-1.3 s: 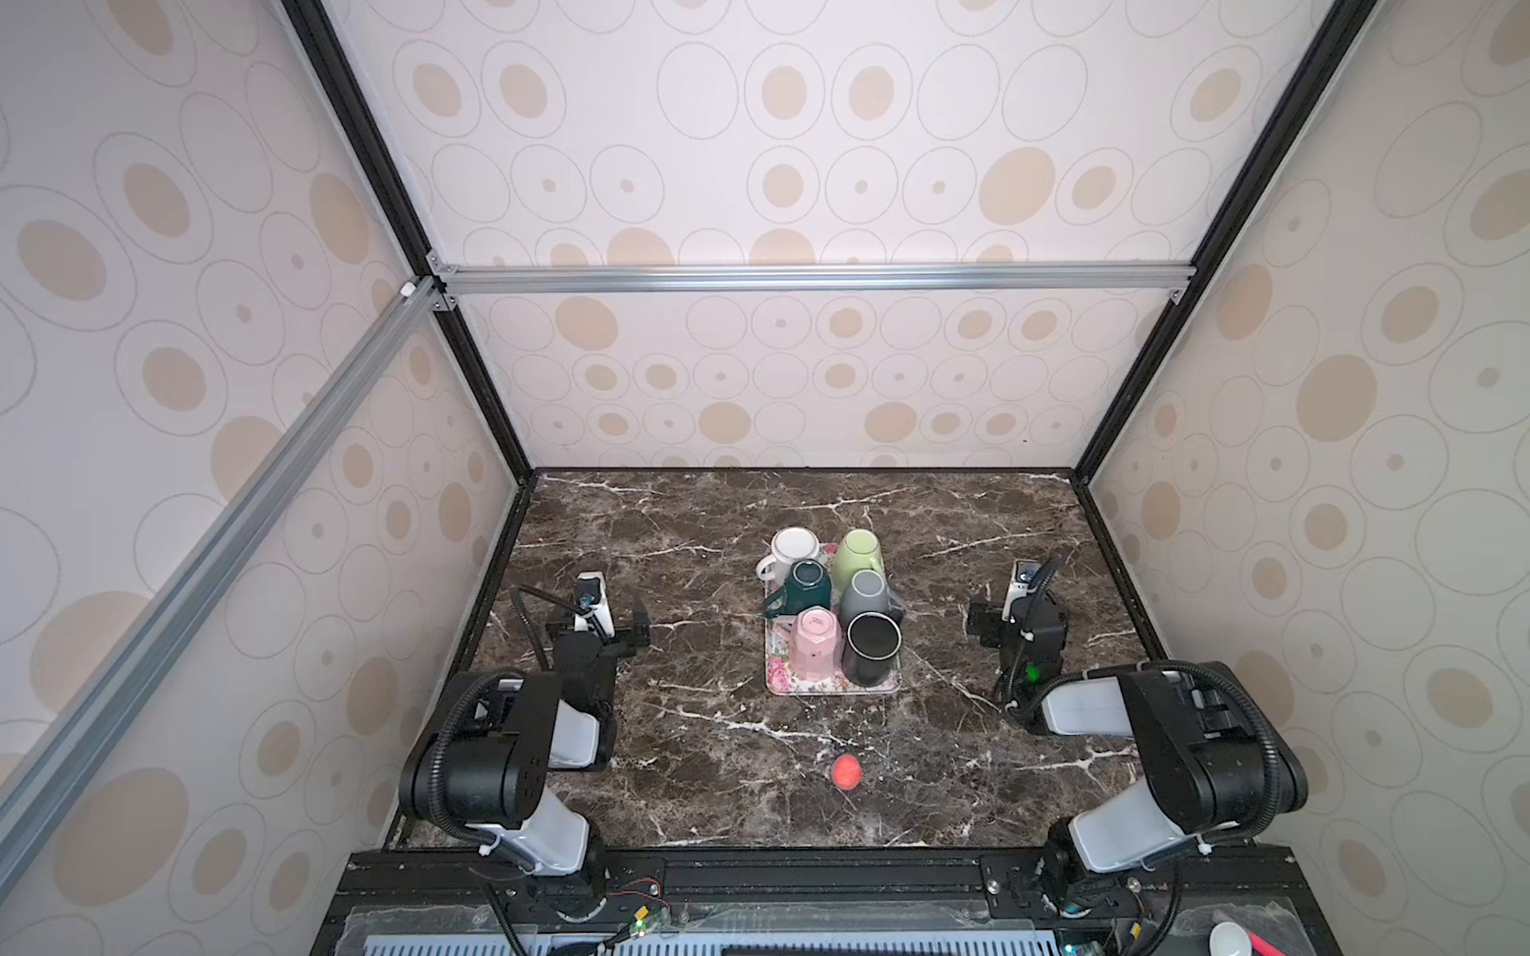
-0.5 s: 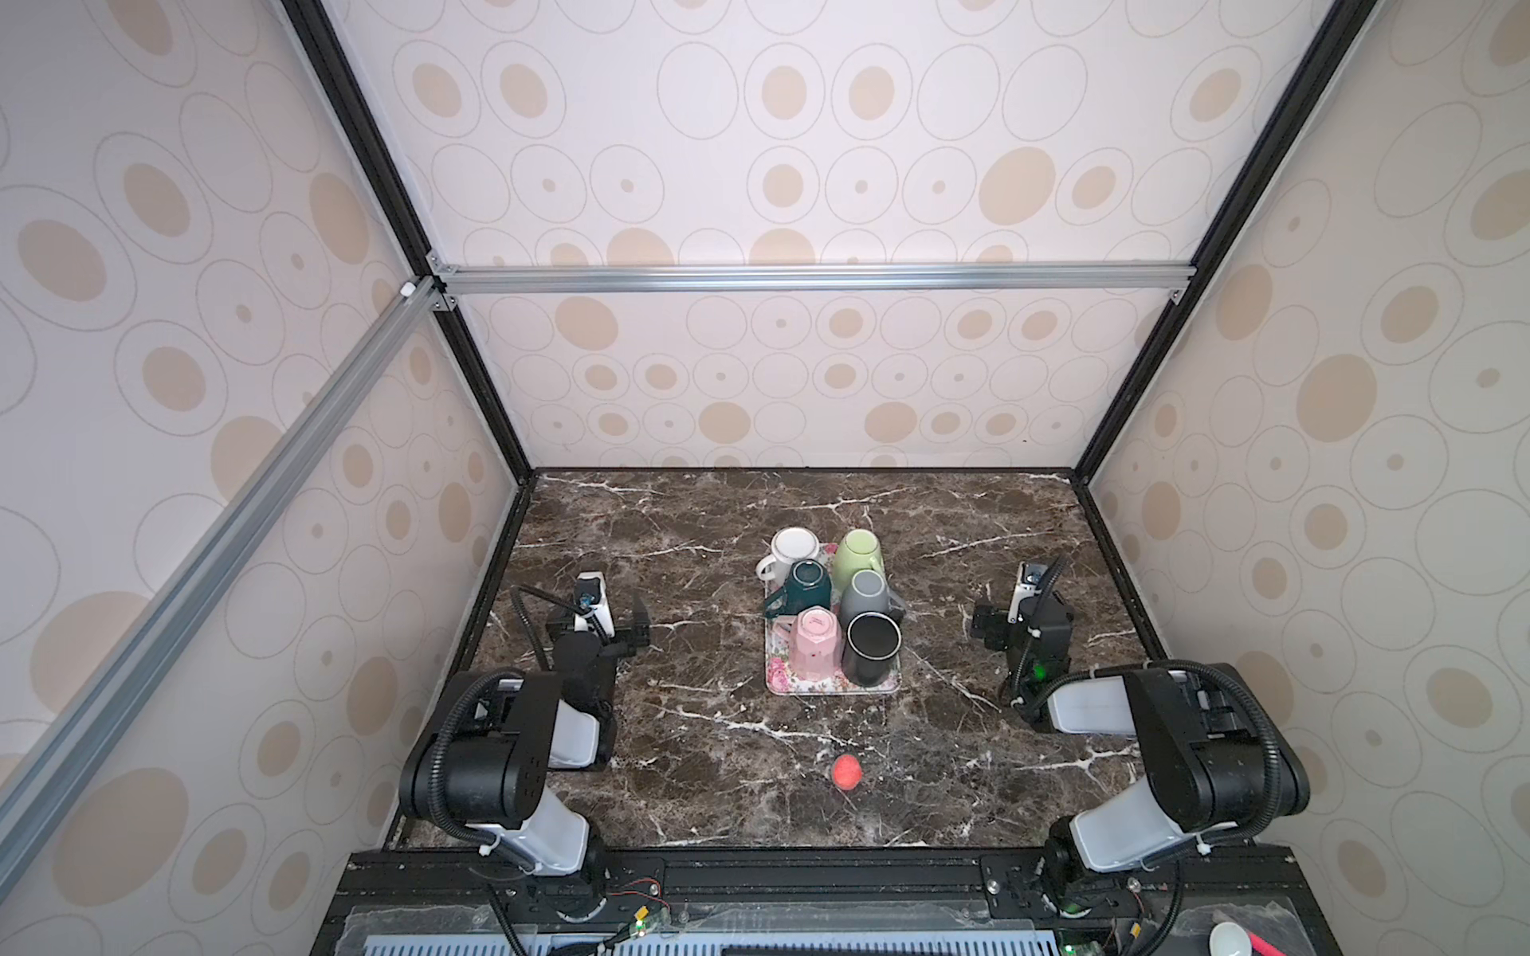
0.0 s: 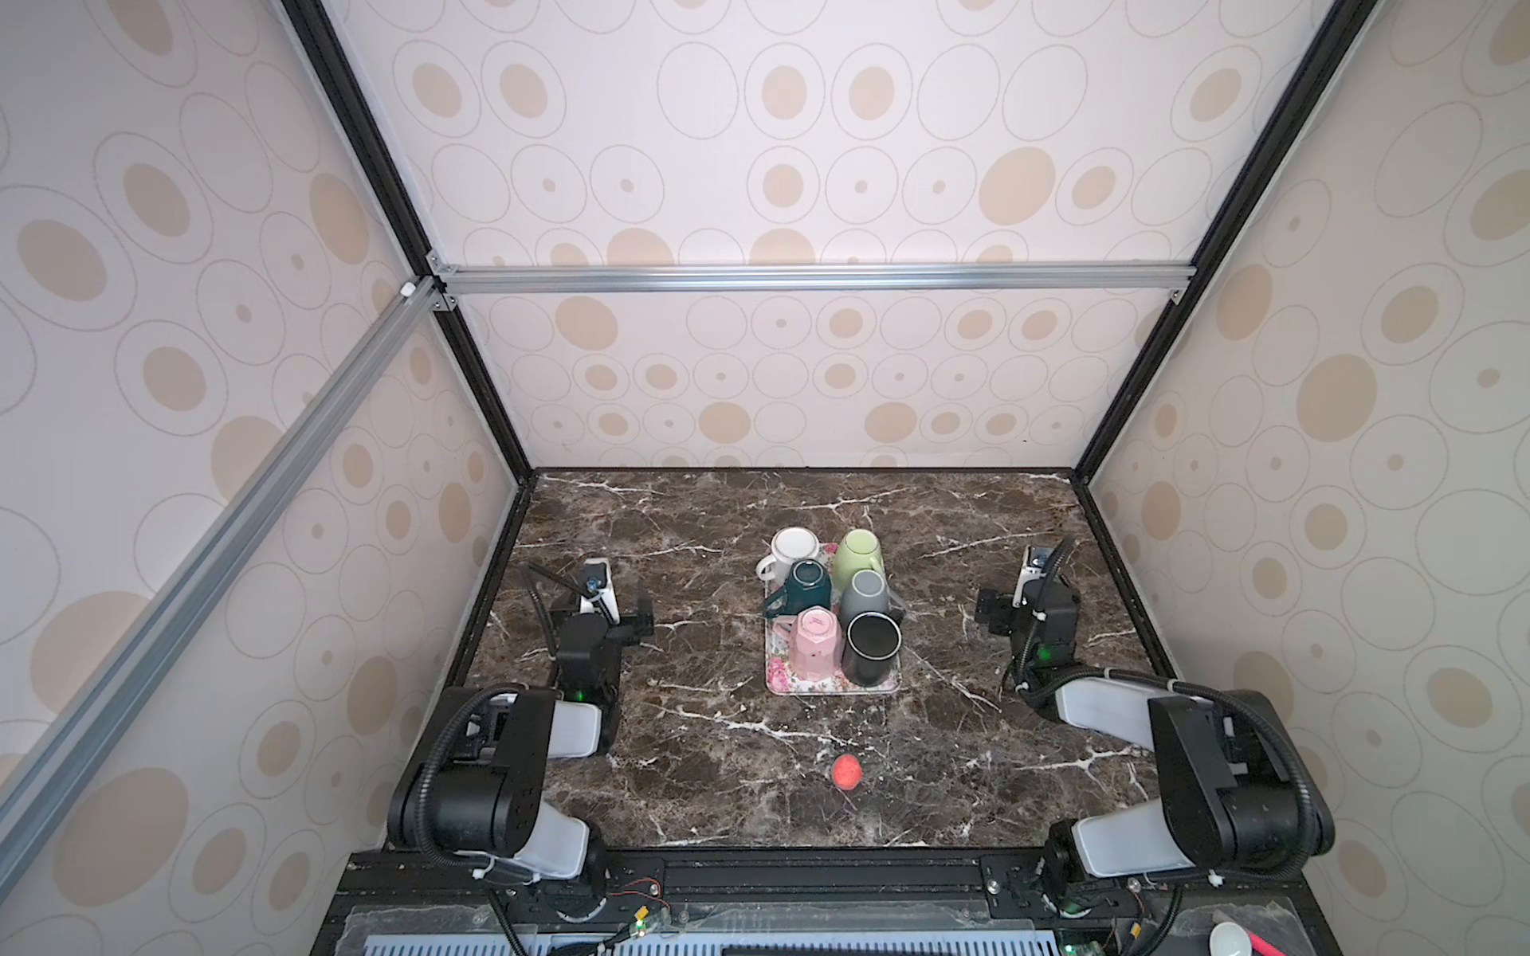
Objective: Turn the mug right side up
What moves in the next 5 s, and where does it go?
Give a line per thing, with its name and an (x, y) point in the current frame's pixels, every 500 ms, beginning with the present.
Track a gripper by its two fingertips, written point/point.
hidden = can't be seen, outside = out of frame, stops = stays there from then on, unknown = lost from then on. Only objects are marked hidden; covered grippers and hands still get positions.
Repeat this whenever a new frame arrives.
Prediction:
robot's left gripper: (577, 588)/(639, 585) (597, 542)/(659, 538) (670, 547)/(729, 552) (728, 576)/(783, 591) (731, 569)/(787, 582) (714, 575)/(773, 587) (710, 585)/(768, 597) (703, 587)/(761, 599) (695, 588)/(755, 600) stops
robot's right gripper: (993, 581)/(1055, 590) (986, 548)/(1048, 557) (919, 577)/(974, 574) (899, 599)/(952, 599) (894, 603)/(944, 605) (899, 604)/(949, 605) (888, 620)/(940, 614) (893, 642)/(946, 635) (886, 607)/(940, 605) (889, 608)/(942, 605) (900, 637)/(954, 636)

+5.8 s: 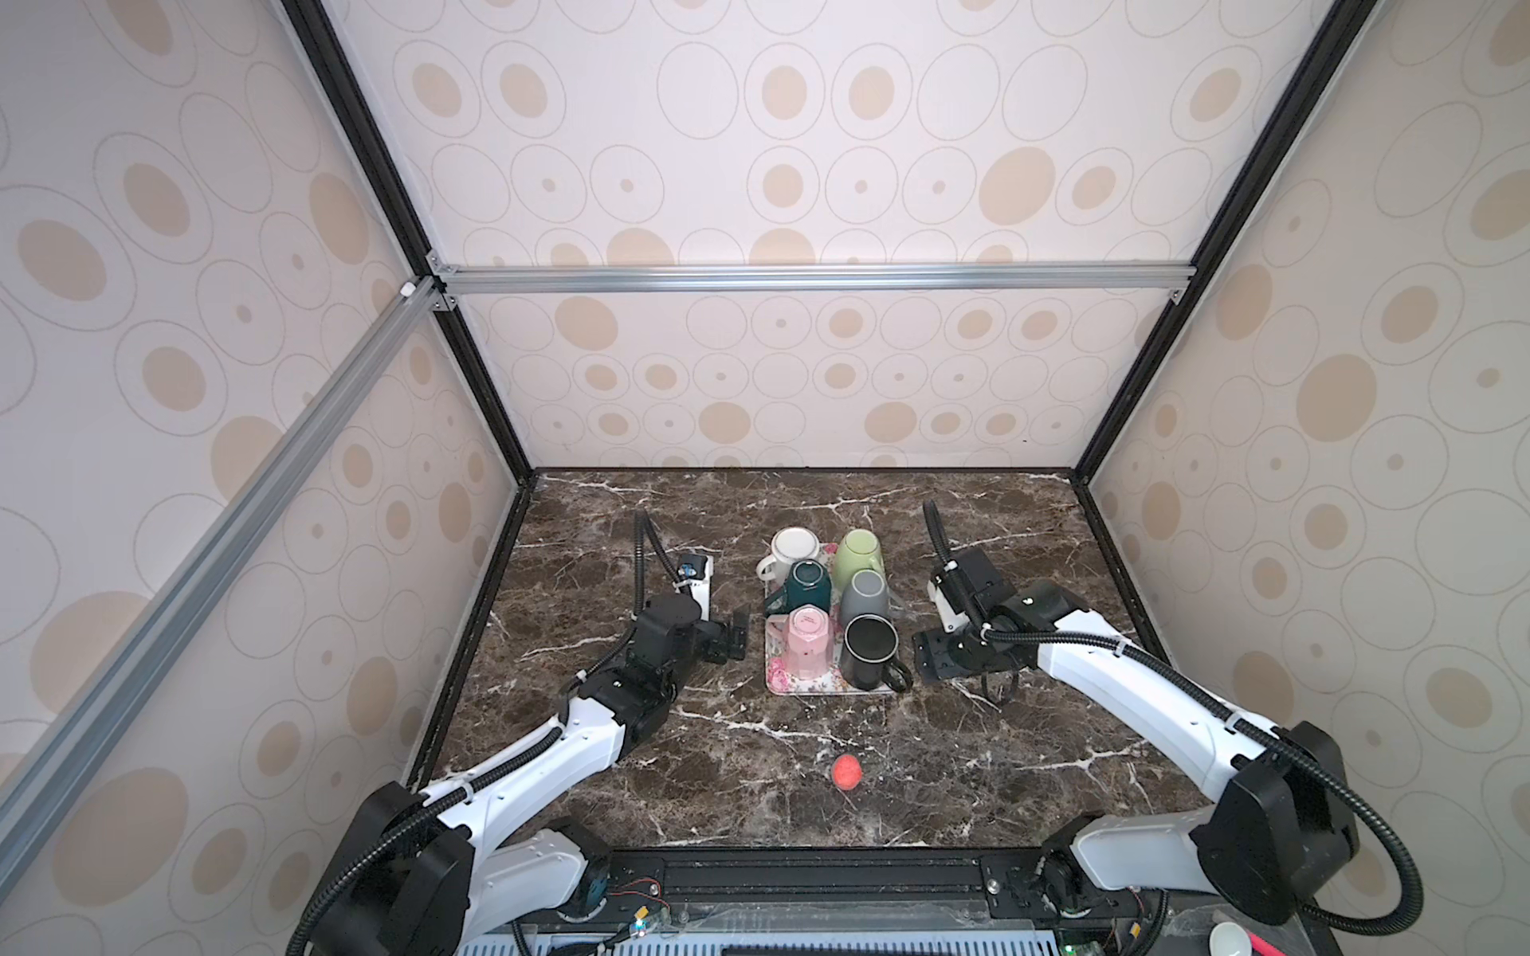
robot's right gripper: (910, 662)/(959, 656) (889, 672)/(920, 662) (885, 667)/(912, 656) (881, 665)/(901, 656) (879, 669)/(893, 662) (880, 666)/(888, 662) (884, 664)/(891, 660) (884, 663)/(891, 659) (885, 663)/(892, 658) (884, 661)/(892, 657) (895, 653)/(903, 649)

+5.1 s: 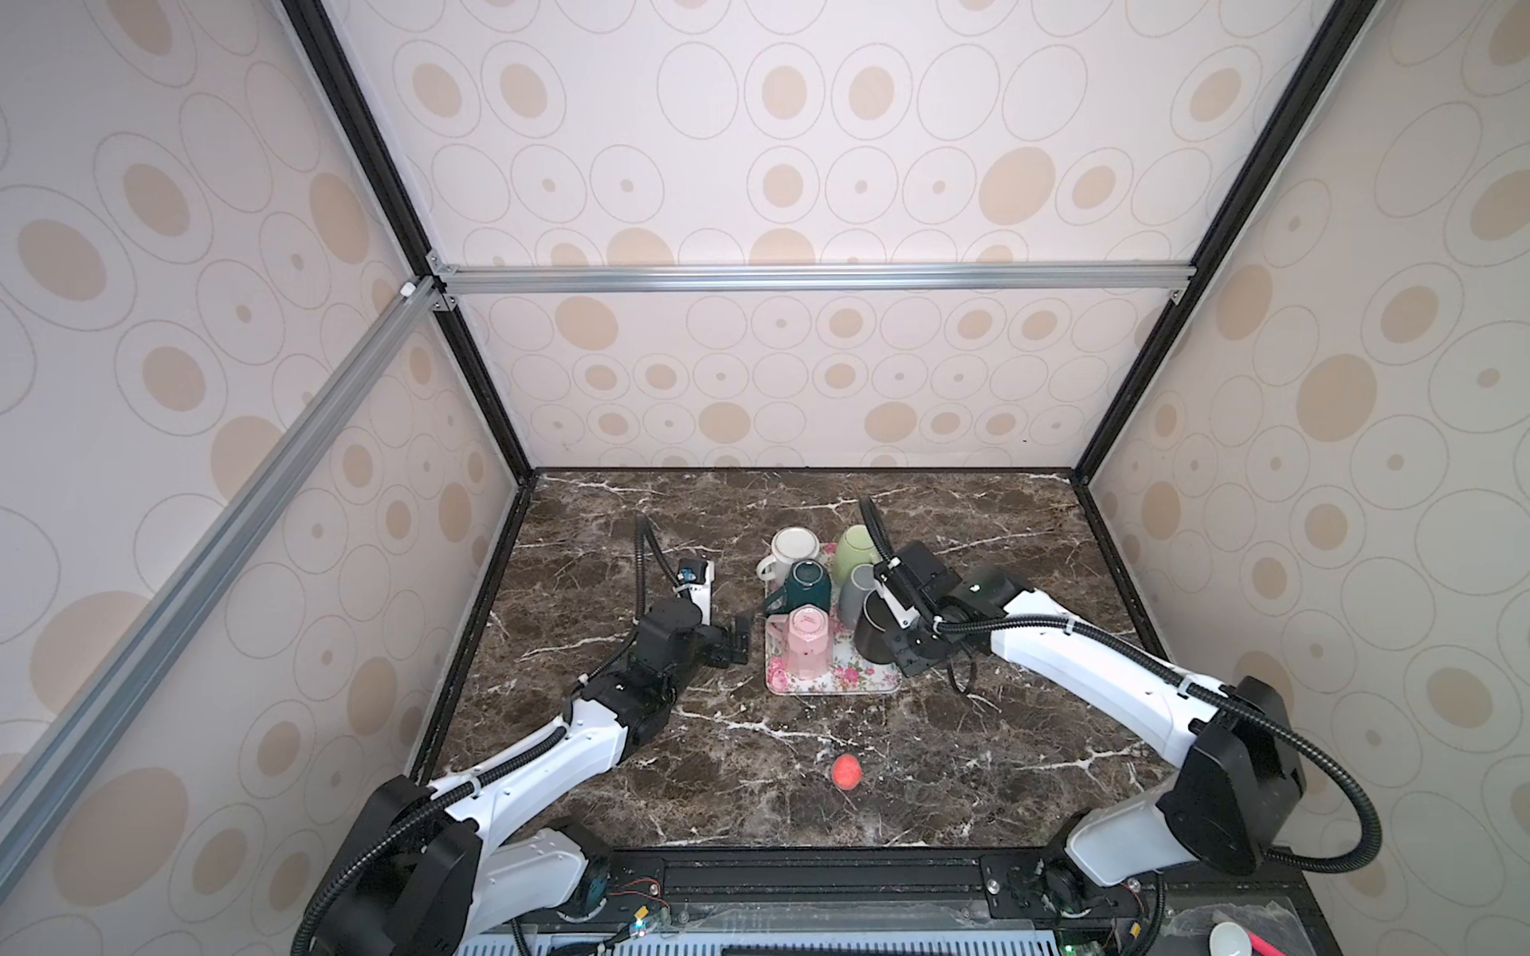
black mug: (880, 631) (873, 609) (870, 590) (865, 559) (863, 545) (851, 541) (840, 538) stops
robot's left gripper: (693, 603)/(752, 612) (699, 603)/(758, 613) (710, 597)/(767, 607) (722, 591)/(777, 600) (743, 583)/(794, 595) (772, 576)/(816, 589) (804, 574)/(839, 588) (820, 571)/(846, 581) (824, 573)/(854, 586) stops
robot's right gripper: (896, 650)/(904, 646) (888, 633)/(897, 630) (880, 624)/(888, 621) (875, 592)/(882, 590) (870, 578)/(877, 577) (862, 573)/(867, 572) (852, 574)/(857, 572) stops

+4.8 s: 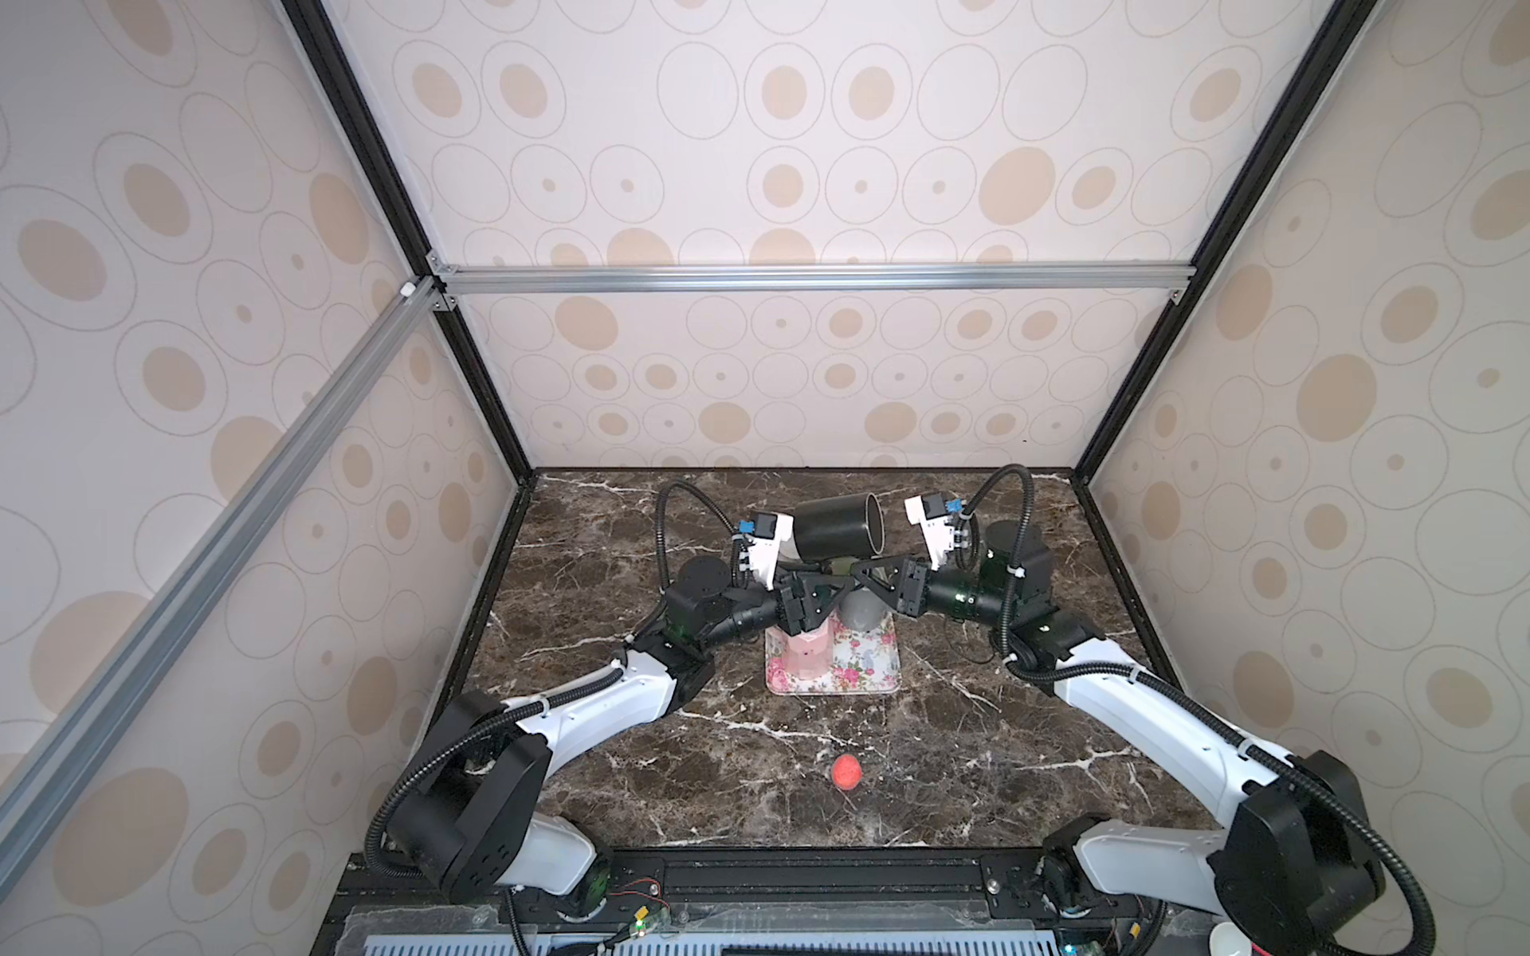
black mug: (837, 531) (834, 528) (841, 528) (844, 531) (846, 535) (800, 528) (742, 516) (705, 514) stops
robot's left gripper: (833, 572)/(854, 583) (835, 568)/(849, 575) (834, 567)/(838, 568) (834, 568)/(839, 570) (833, 574)/(839, 576) (813, 574)/(820, 576) (742, 543)/(751, 544) (685, 552)/(694, 552) stops
robot's right gripper: (849, 570)/(852, 569) (848, 569)/(851, 567) (843, 571)/(846, 569) (844, 573)/(847, 571) (846, 581)/(855, 576) (862, 596)/(882, 584) (881, 605)/(914, 595) (881, 608)/(917, 600) stops

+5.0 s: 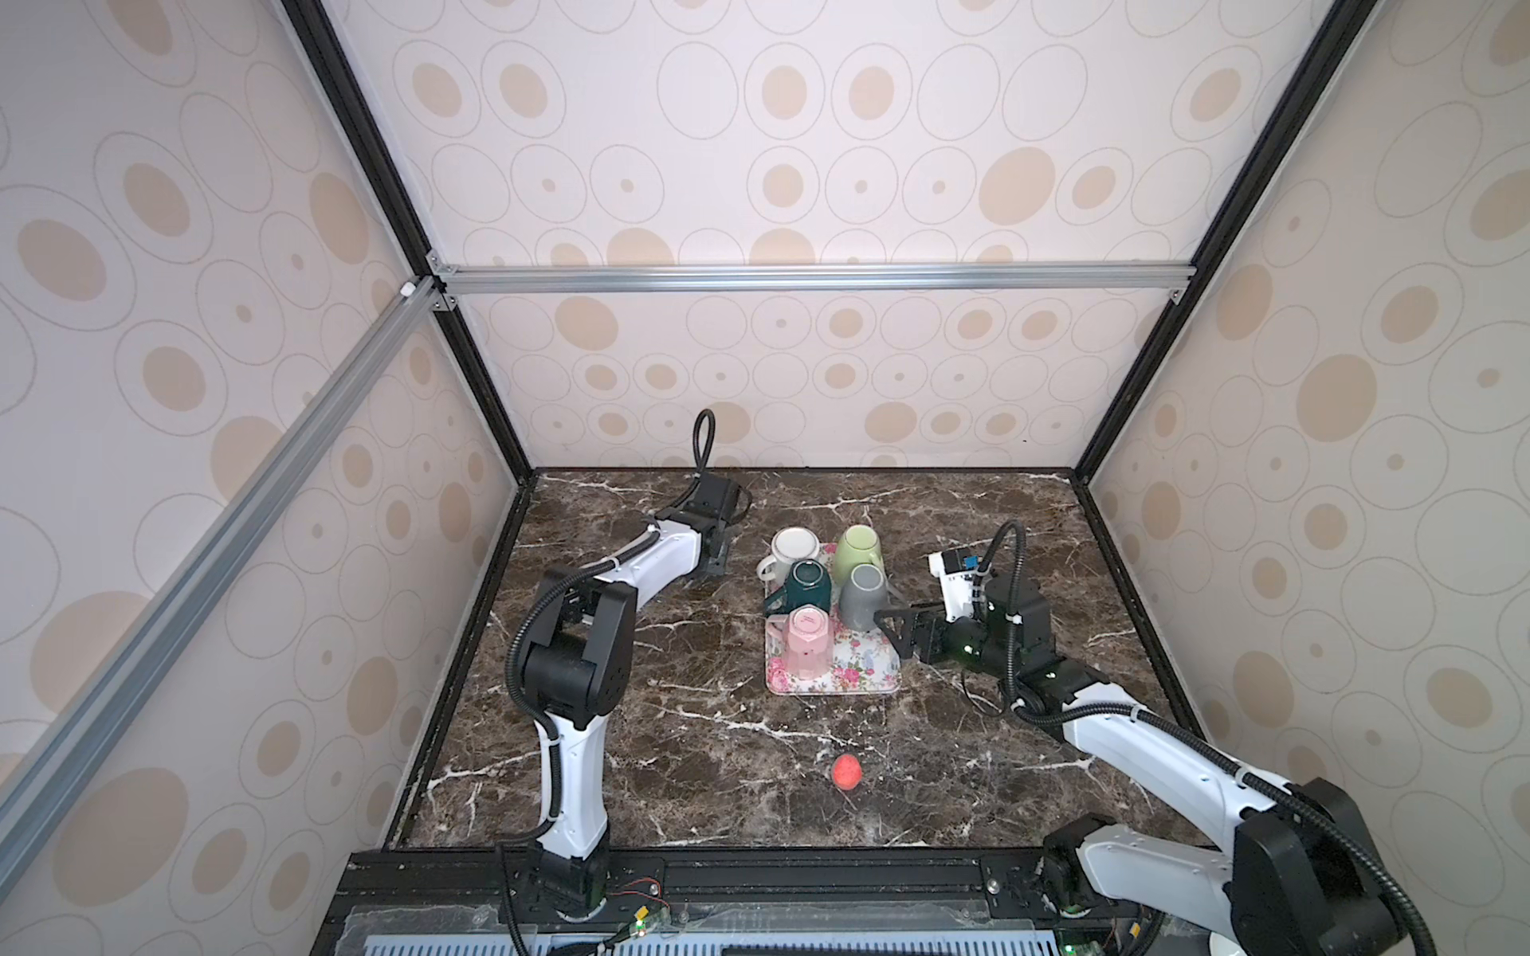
robot's left gripper: (675, 550)/(700, 555) (663, 540)/(718, 549) (682, 567)/(741, 575) (696, 566)/(755, 569) (701, 573)/(759, 576) (709, 570)/(765, 573) (709, 575)/(765, 577) (708, 580)/(763, 582) (709, 589)/(764, 592) stops
robot's right gripper: (874, 615)/(908, 607) (887, 608)/(925, 603) (891, 595)/(934, 592) (902, 573)/(948, 574) (905, 576)/(949, 579) (900, 585)/(943, 587) (893, 601)/(935, 600) (885, 628)/(928, 619) (870, 621)/(902, 618) (862, 625)/(885, 623) (858, 629)/(876, 624)

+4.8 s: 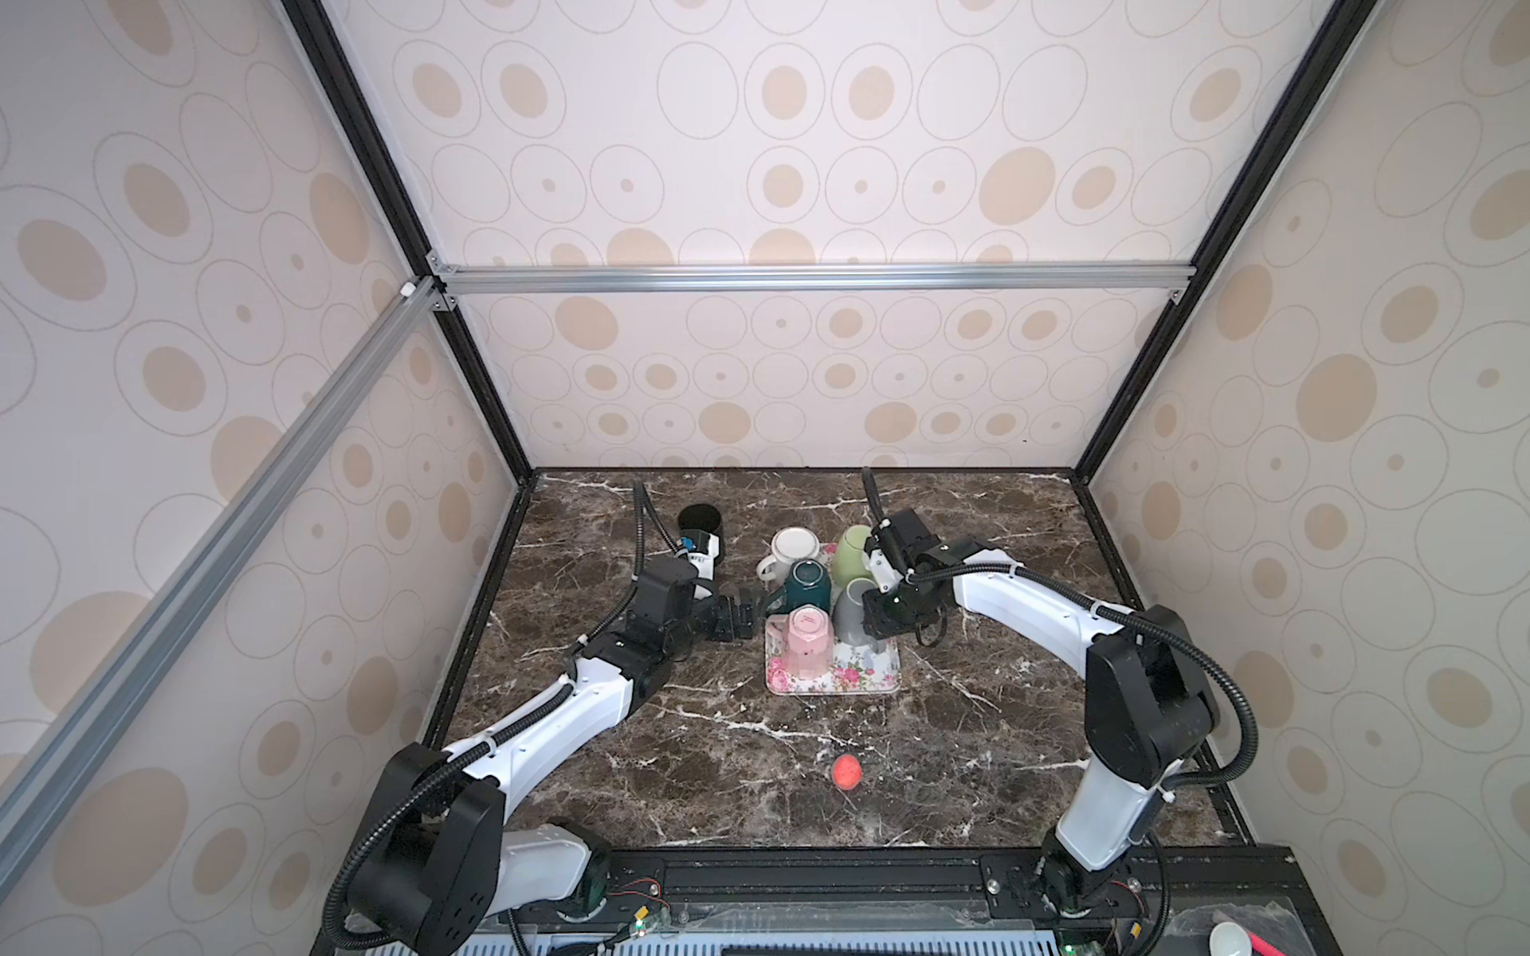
grey mug: (858, 612) (858, 612) (859, 611) (861, 609) (861, 609) (861, 609) (861, 609) (861, 607) (861, 601) (863, 587) (867, 579)

